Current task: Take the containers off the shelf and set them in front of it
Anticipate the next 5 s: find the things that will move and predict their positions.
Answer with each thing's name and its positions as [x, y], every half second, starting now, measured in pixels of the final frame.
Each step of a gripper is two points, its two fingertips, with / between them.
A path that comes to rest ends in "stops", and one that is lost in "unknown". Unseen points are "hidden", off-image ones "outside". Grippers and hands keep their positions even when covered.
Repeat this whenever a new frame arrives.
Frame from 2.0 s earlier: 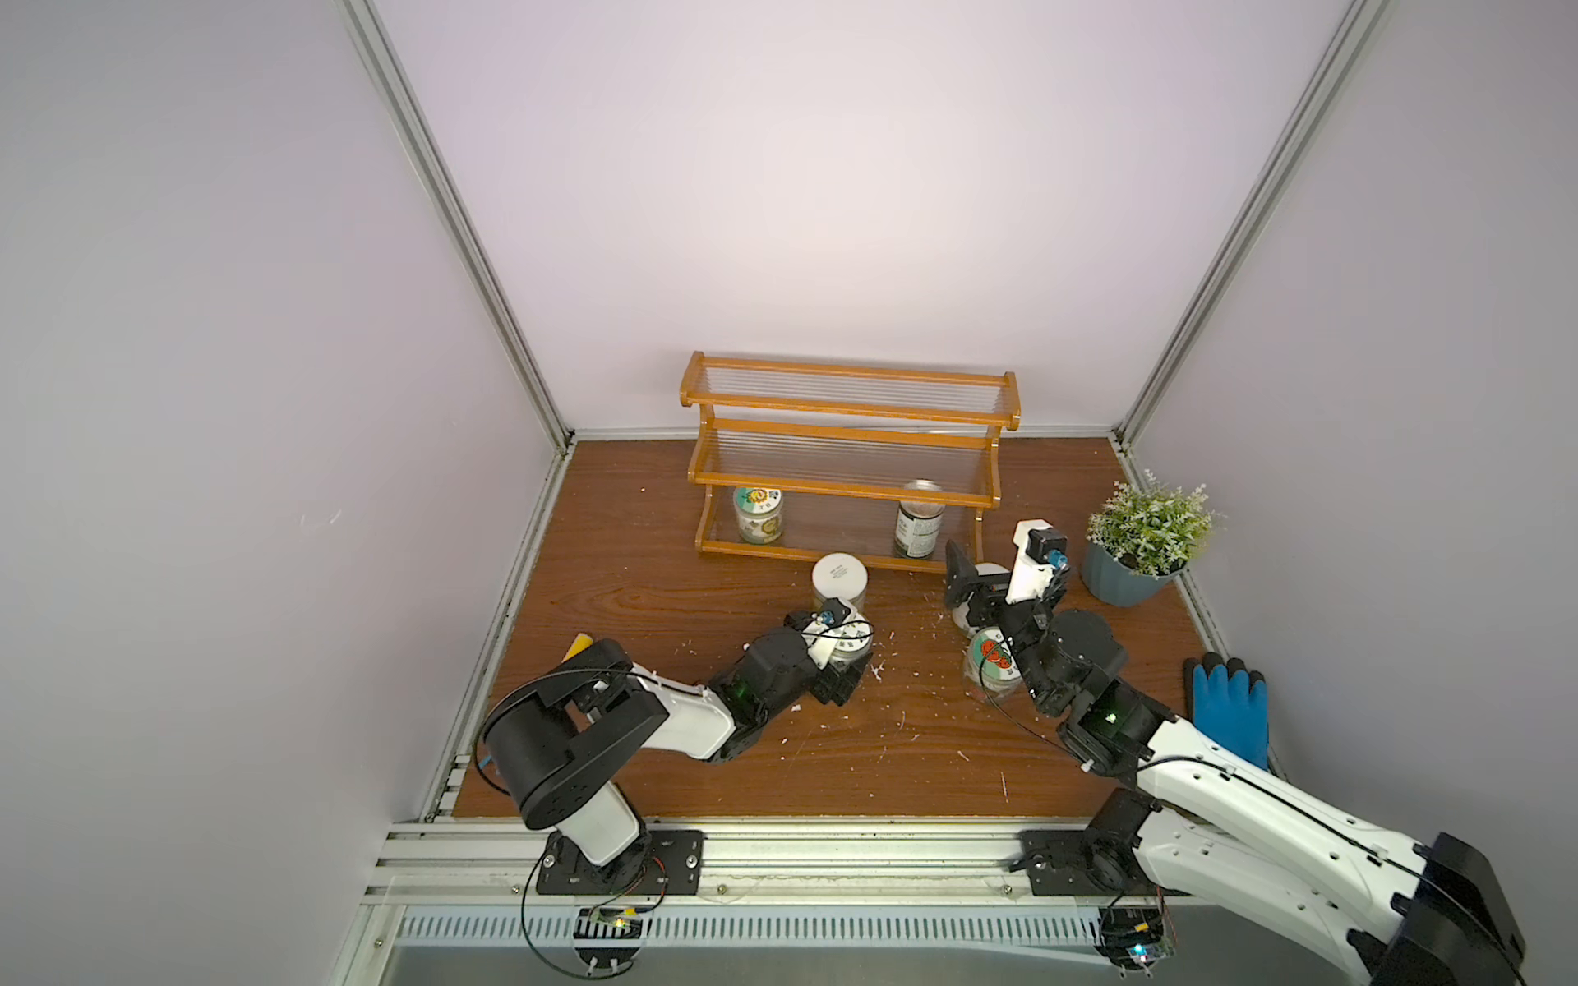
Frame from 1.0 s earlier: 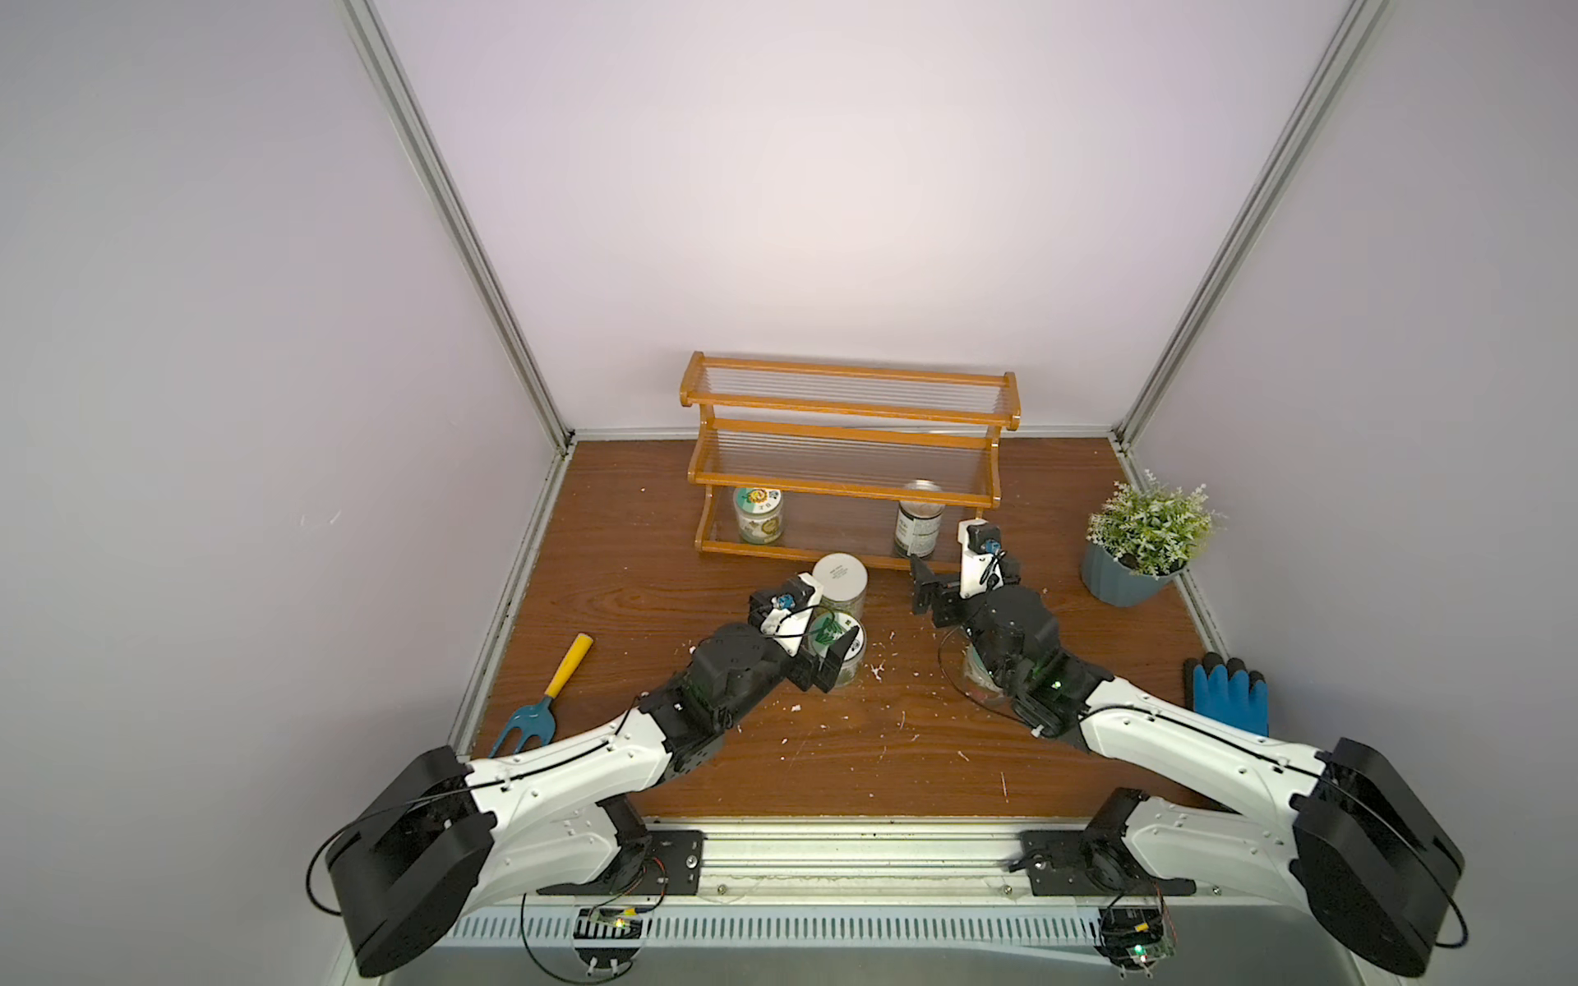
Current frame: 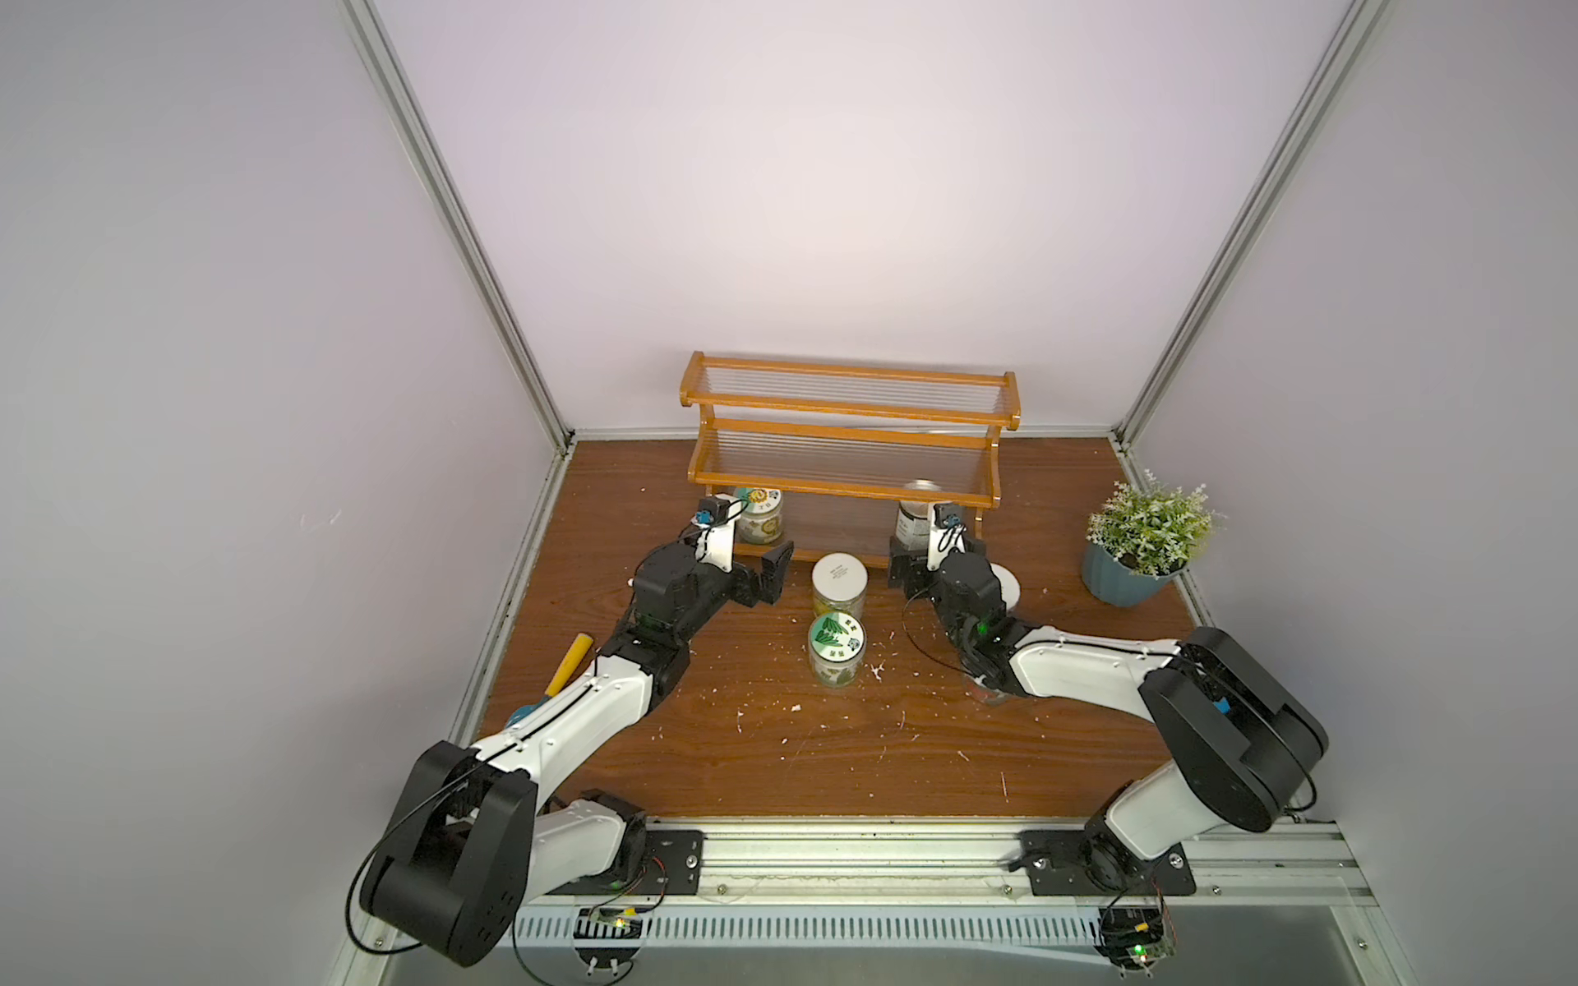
silver tin can: [920, 518] [920, 518] [920, 518] [920, 518] [920, 518] [920, 520] [915, 529] [915, 544] [919, 595] [926, 662] [963, 695]
robot's right gripper: [892, 536]/[951, 530] [886, 521]/[944, 516] [894, 518]/[951, 515] [889, 510]/[943, 505] [898, 509]/[936, 506] [898, 511]/[935, 507] [896, 525]/[933, 519] [894, 542]/[931, 534] [898, 591]/[936, 577] [905, 674]/[942, 652] [941, 703]/[982, 688]

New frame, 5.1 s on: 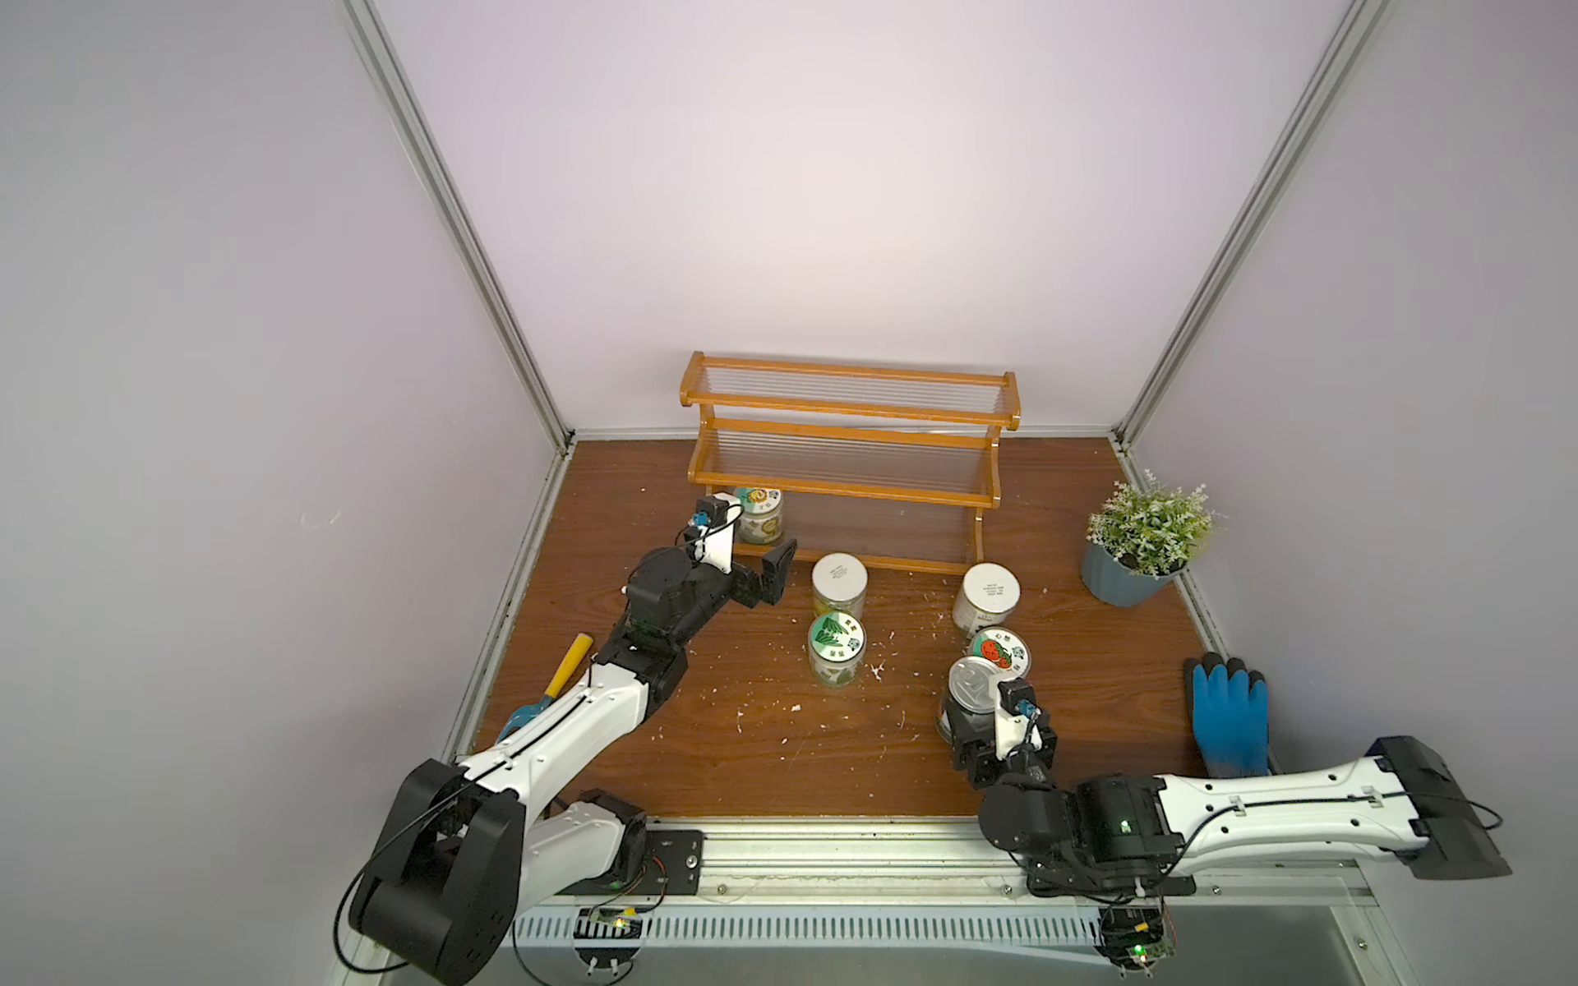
silver tin can: [971, 700] [999, 705] stops
robot's left gripper: [743, 522]/[796, 545] [742, 523]/[796, 546] [742, 523]/[796, 546] [742, 523]/[796, 546] [742, 523]/[796, 546] [744, 516]/[799, 535] [739, 517]/[794, 535] [738, 526]/[792, 541] [741, 510]/[794, 522] [738, 499]/[791, 507] [748, 491]/[790, 496]
robot's right gripper: [950, 703]/[993, 691] [977, 701]/[1021, 700] [974, 699]/[1038, 701] [963, 695]/[1034, 697] [959, 680]/[1036, 682] [948, 645]/[1026, 644] [919, 596]/[992, 583] [909, 556]/[976, 540] stops

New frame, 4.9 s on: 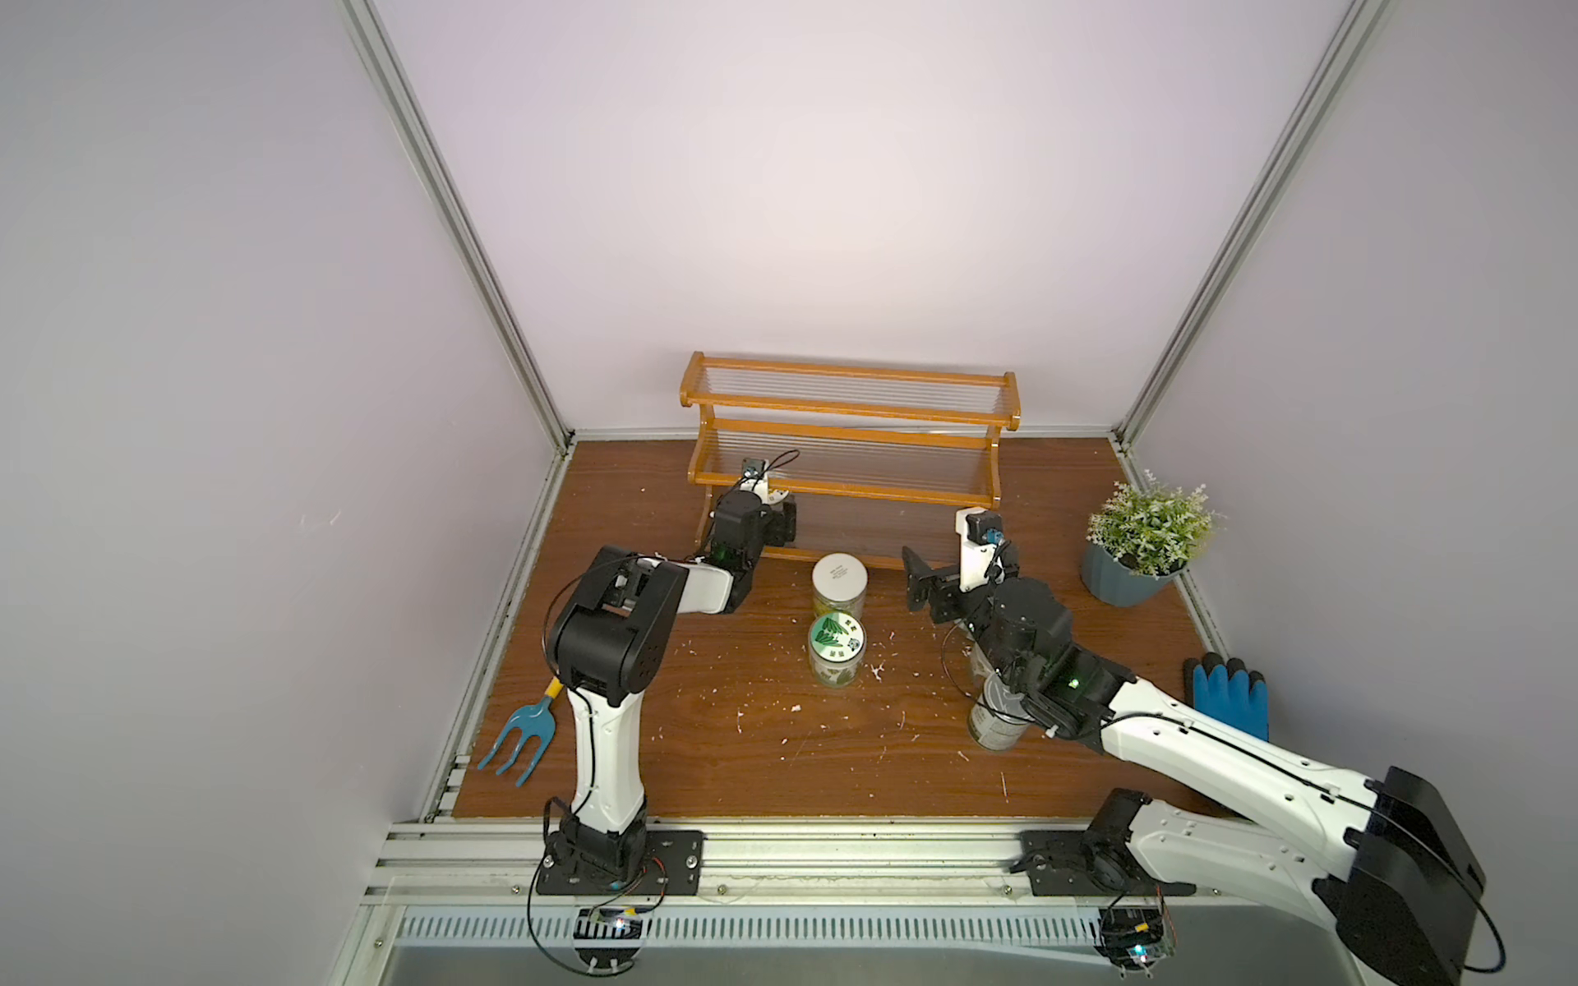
jar with sunflower lid: [764, 510] [764, 512] [758, 517] [759, 548] [789, 610] [815, 666] [829, 703] stops
robot's left gripper: [746, 491]/[790, 497] [745, 497]/[788, 502] [734, 507]/[779, 513] [733, 540]/[780, 550] [759, 587]/[808, 609] [782, 636]/[826, 671] [806, 673]/[845, 713] [816, 680]/[853, 722] stops

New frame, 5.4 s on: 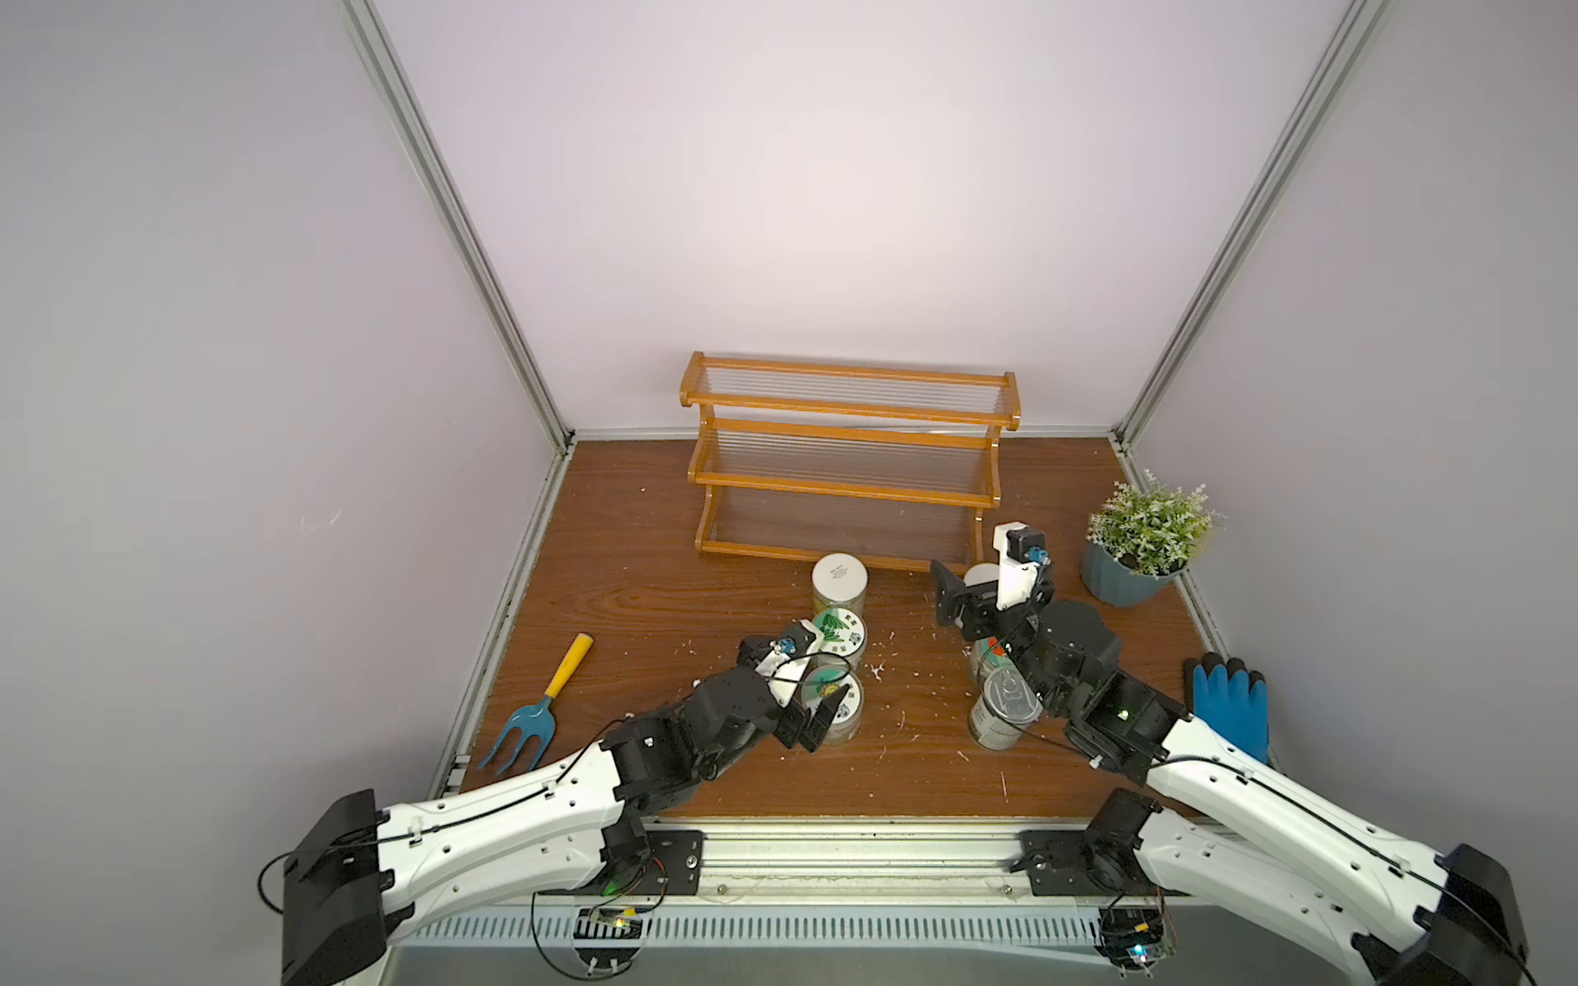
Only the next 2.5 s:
robot's left gripper: [792, 641]/[846, 689] [706, 558]/[770, 580] [639, 540]/[704, 546] [630, 572]/[691, 574] [619, 572]/[682, 569] [609, 575]/[671, 567]
robot's right gripper: [933, 560]/[998, 546] [999, 537]/[1065, 537] [1030, 559]/[1096, 565] [1031, 578]/[1095, 581] stops

